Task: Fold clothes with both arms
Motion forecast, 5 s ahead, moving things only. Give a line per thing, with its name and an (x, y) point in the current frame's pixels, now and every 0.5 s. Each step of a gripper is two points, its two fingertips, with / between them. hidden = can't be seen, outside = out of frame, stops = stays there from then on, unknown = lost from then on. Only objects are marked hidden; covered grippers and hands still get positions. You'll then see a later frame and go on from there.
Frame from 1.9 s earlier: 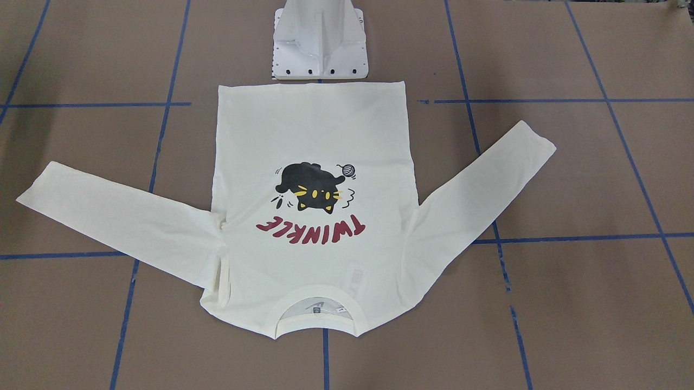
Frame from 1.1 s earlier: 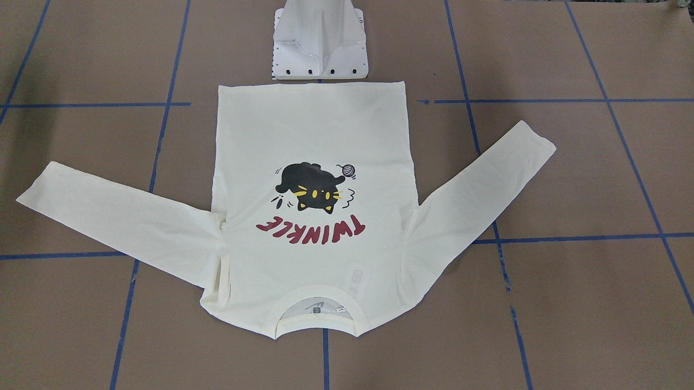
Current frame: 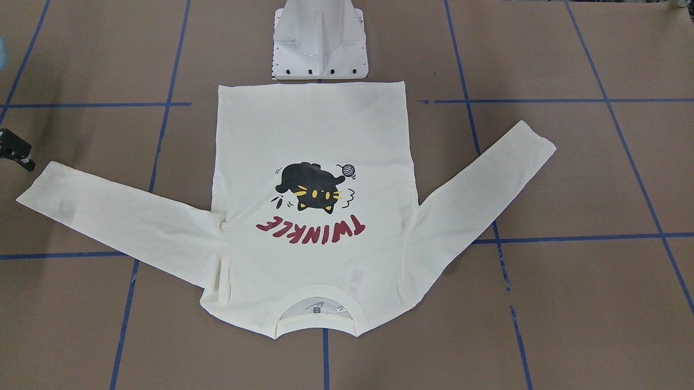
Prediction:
cream long-sleeve cat shirt: (307, 207) (307, 207) (307, 207) (307, 207) (307, 207) (307, 207) (307, 207) (310, 207) (319, 206) (328, 206) (337, 205)
robot's right gripper: (31, 168)/outside (49, 181)/(10, 185) (54, 181)/(16, 185) (56, 180)/(18, 183) (56, 180)/(23, 183) (52, 182)/(34, 183) (48, 182)/(48, 182) (73, 182)/(73, 182) (151, 216)/(150, 217) (274, 234)/(273, 234) (379, 217)/(378, 218)

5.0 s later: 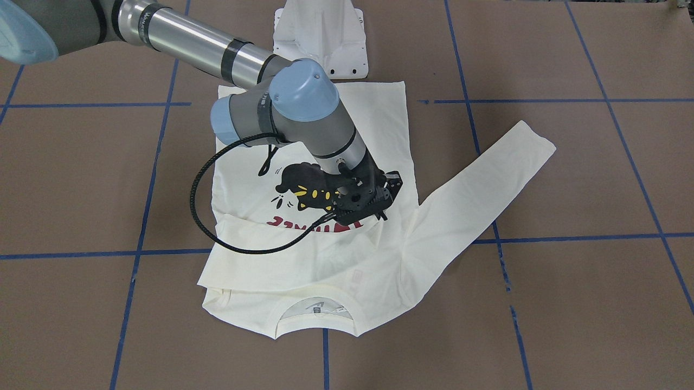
robot's left gripper: outside outside outside outside outside/(677, 162) (639, 146)/(610, 150) (573, 134)/(548, 142) (561, 131)/(535, 141) (555, 132)/(530, 142) (553, 135)/(531, 144) (548, 138)/(534, 144)
robot's right gripper: (381, 218)/(380, 218) (407, 219)/(406, 219) (430, 208)/(420, 213) (439, 197)/(405, 212) (399, 196)/(355, 205) (277, 194)/(230, 199) (188, 190)/(138, 198) (170, 181)/(121, 190) stops

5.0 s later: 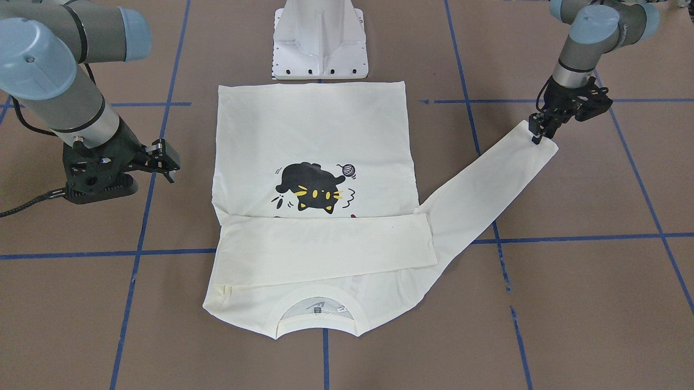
cream long-sleeve cat shirt: (338, 205) (340, 204) (338, 205) (336, 207) (332, 208) (323, 208) (319, 208) stops
robot's left gripper: (548, 138)/(534, 144) (540, 141)/(538, 141) (532, 136)/(532, 137) (508, 142)/(507, 142) (463, 160)/(463, 160) (386, 165)/(385, 165) (331, 167)/(330, 167) (285, 215)/(285, 215) (237, 232)/(236, 232) (233, 230)/(205, 233) (283, 225)/(241, 227)
robot's right gripper: (171, 179)/(122, 188) (171, 179)/(122, 188) (167, 175)/(118, 185) (138, 163)/(89, 169) (110, 148)/(61, 153) (94, 146)/(45, 149) (92, 147)/(44, 150) (93, 149)/(45, 152) (94, 151)/(46, 154) (97, 154)/(49, 157) (120, 155)/(72, 157)

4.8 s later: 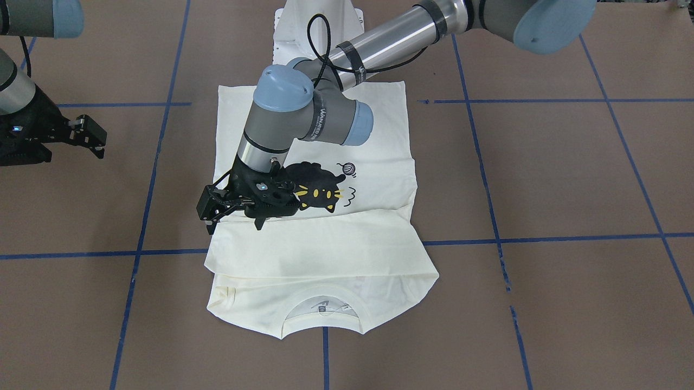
robot's left gripper: (254, 228)/(211, 231) (324, 215)/(284, 216) (414, 172)/(373, 166) (452, 150)/(411, 142) (452, 143)/(411, 134) (451, 141)/(410, 132) (451, 141)/(410, 132) (459, 143)/(419, 136) (447, 123)/(415, 126) (419, 94)/(392, 101) (412, 82)/(387, 90)
robot's right gripper: (101, 155)/(53, 158) (152, 153)/(108, 155) (205, 141)/(167, 140) (233, 115)/(200, 115) (235, 102)/(203, 100) (239, 96)/(209, 94) (228, 97)/(223, 97) (228, 92)/(228, 92) (230, 86)/(229, 86) stops

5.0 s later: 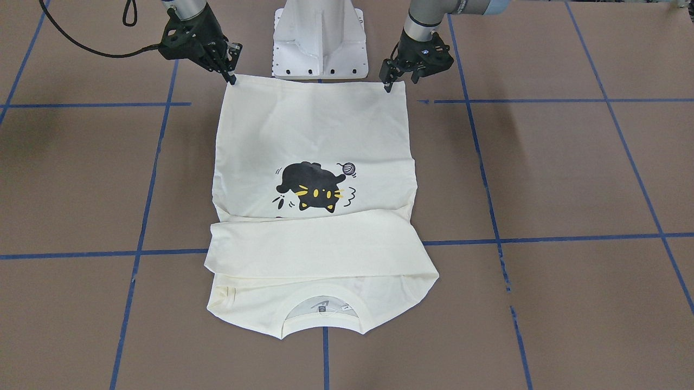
cream long-sleeve cat shirt: (317, 207) (317, 207) (317, 206) (317, 206) (317, 205) (317, 191) (318, 154) (319, 143) (321, 160) (322, 177) (323, 187)
robot's left gripper: (412, 82)/(387, 90) (411, 81)/(390, 89) (410, 83)/(391, 90) (405, 86)/(396, 89) (399, 85)/(399, 85) (397, 58)/(397, 58) (404, 21)/(403, 21) (401, 7)/(400, 7) (411, 47)/(410, 47) (421, 82)/(421, 82) (438, 116)/(437, 116)
robot's right gripper: (233, 83)/(232, 83) (233, 83)/(232, 83) (232, 83)/(231, 83) (231, 83)/(230, 83) (230, 83)/(229, 83) (228, 68)/(227, 68) (217, 31)/(216, 31) (214, 26)/(214, 26) (219, 74)/(218, 74) (213, 118)/(212, 118) (214, 143)/(214, 143)

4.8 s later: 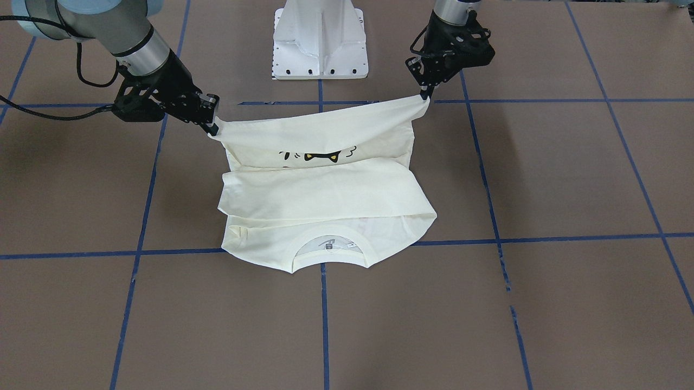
robot's left gripper: (425, 99)/(424, 99) (445, 132)/(444, 132) (449, 174)/(448, 174) (452, 206)/(451, 206) (443, 216)/(442, 216) (442, 217)/(440, 217) (451, 215)/(433, 218) (466, 197)/(428, 204) (466, 179)/(427, 185) stops
robot's right gripper: (215, 132)/(214, 132) (214, 159)/(214, 159) (213, 192)/(213, 192) (220, 215)/(220, 215) (224, 229)/(223, 229) (225, 235)/(224, 235) (233, 237)/(214, 232) (246, 201)/(212, 196) (237, 150)/(204, 149) stops

